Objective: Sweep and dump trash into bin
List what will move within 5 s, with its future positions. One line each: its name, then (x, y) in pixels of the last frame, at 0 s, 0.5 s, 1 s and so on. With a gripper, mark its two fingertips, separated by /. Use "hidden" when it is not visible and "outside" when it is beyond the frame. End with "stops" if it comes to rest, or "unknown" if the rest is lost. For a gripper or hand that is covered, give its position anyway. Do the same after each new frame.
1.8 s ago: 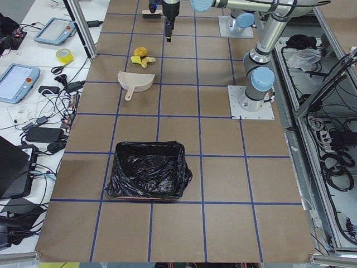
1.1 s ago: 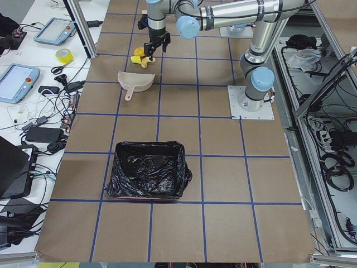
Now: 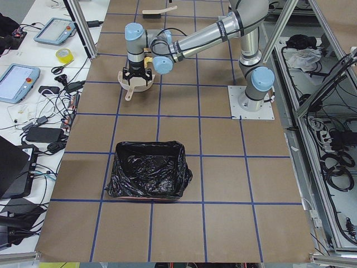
hand brush with black bristles: (156, 13) (156, 13) (156, 13) (156, 13) (155, 13) (153, 12) (152, 16) (151, 21) (154, 33) (153, 39) (151, 45)
robot's left gripper: (130, 85)/(146, 85) (125, 88)/(140, 89) (123, 92)/(138, 93) (123, 95)/(137, 96) (124, 96)/(136, 96) (127, 95)/(133, 95) stops
robot's right gripper: (170, 3)/outside (169, 9)/(166, 3) (169, 14)/(167, 8) (170, 15)/(168, 10) (169, 14)/(168, 12) (167, 12)/(166, 10) (164, 13)/(164, 11) (165, 24)/(165, 21) (168, 36)/(169, 33) (167, 44)/(168, 41) (166, 50)/(167, 48)

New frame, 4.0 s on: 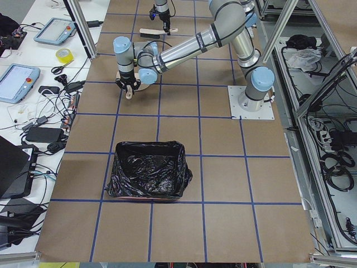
hand brush with black bristles: (154, 33) (153, 39) (151, 45) (150, 52) (148, 61) hidden hidden hidden (140, 50) hidden hidden
orange-brown toy potato: hidden hidden hidden hidden (135, 73) (134, 74) (129, 76) (127, 77) stops
robot's right gripper: (168, 36)/(169, 33) (167, 44)/(168, 41) (166, 50)/(167, 48) (163, 56)/(164, 54) (161, 65)/(162, 63) (161, 72)/(162, 70) (161, 74)/(162, 72) (161, 61)/(162, 58) (155, 53)/(156, 50) (149, 56)/(149, 54) (145, 60)/(145, 57)

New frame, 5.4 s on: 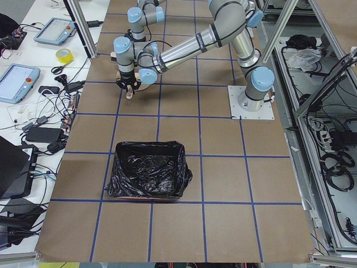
beige dustpan: (134, 82) (135, 82) (135, 81) (135, 81) (135, 81) (133, 83) (134, 92) (150, 110) (162, 132) (161, 160) (160, 172)
hand brush with black bristles: (126, 56) (128, 62) (131, 60) (135, 53) (139, 45) (141, 25) (144, 14) (148, 11) (151, 10) (153, 11) (154, 12)
orange-brown toy potato: (126, 77) (126, 77) (126, 77) (125, 76) (125, 76) (122, 77) (123, 85) hidden hidden (153, 158) (152, 158)
yellow sponge piece: hidden hidden hidden hidden hidden (134, 80) (135, 89) (147, 108) (156, 129) (154, 154) (153, 163)
pale toy croissant: hidden hidden hidden hidden (140, 77) (139, 79) (141, 88) (154, 107) (164, 129) (163, 157) (163, 166)
robot's left gripper: (128, 94)/(133, 94) (128, 94)/(134, 94) (129, 94)/(134, 94) (129, 93)/(134, 94) (128, 93)/(134, 93) (127, 95)/(133, 95) (128, 106)/(134, 107) (136, 127)/(143, 127) (143, 153)/(151, 156) (137, 180)/(144, 183) (130, 191)/(138, 195)
robot's right gripper: (143, 62)/(144, 59) (145, 67)/(145, 64) (150, 72)/(150, 69) (153, 68)/(153, 65) (152, 47)/(153, 45) (156, 27)/(157, 25) (159, 16)/(159, 14) (162, 11)/(163, 9) (165, 11)/(165, 10) stops

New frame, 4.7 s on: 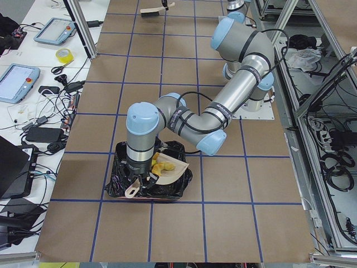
beige dustpan: (161, 170) (159, 174) (156, 177) (154, 179) (152, 178) (151, 176) (151, 174) (156, 168) (151, 143) (144, 113) (141, 99)
orange-brown toy potato: (153, 158) (152, 158) (150, 158) (148, 159) (143, 159) (137, 159) (133, 159) stops
yellow sponge piece: (153, 164) (152, 163) (151, 162) (150, 163) (148, 169) (146, 176) (145, 181) stops
robot's left gripper: (134, 186)/(141, 190) (129, 190)/(136, 194) (125, 186)/(133, 190) (126, 183)/(134, 187) (123, 179)/(131, 183) (121, 172)/(128, 177) (124, 168)/(131, 173) (129, 167)/(136, 172) (130, 154)/(138, 158) (123, 124)/(131, 126) (120, 97)/(127, 99)
robot's right gripper: (167, 11)/(167, 9) (166, 13)/(166, 11) (165, 13)/(165, 9) (163, 5)/outside outside outside outside outside outside stops

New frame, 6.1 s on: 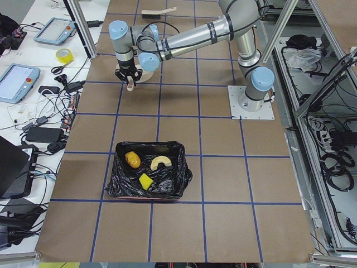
beige dustpan: (137, 74) (137, 76) (137, 79) (138, 81) stops
robot's left gripper: (129, 86)/(135, 86) (127, 89)/(133, 89) (127, 91)/(132, 92) (128, 93)/(133, 93) (127, 93)/(133, 94) (128, 93)/(133, 93) (129, 93)/(134, 93) (129, 92)/(135, 92) (127, 92)/(137, 92) (126, 82)/(138, 81) (136, 65)/(148, 62)

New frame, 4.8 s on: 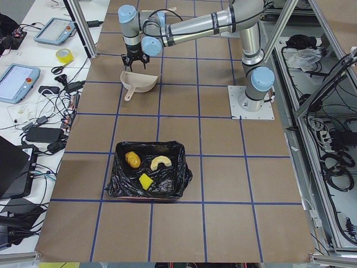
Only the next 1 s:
robot's left gripper: (132, 70)/(144, 68) (144, 56)/(156, 49) (157, 46)/(164, 37)

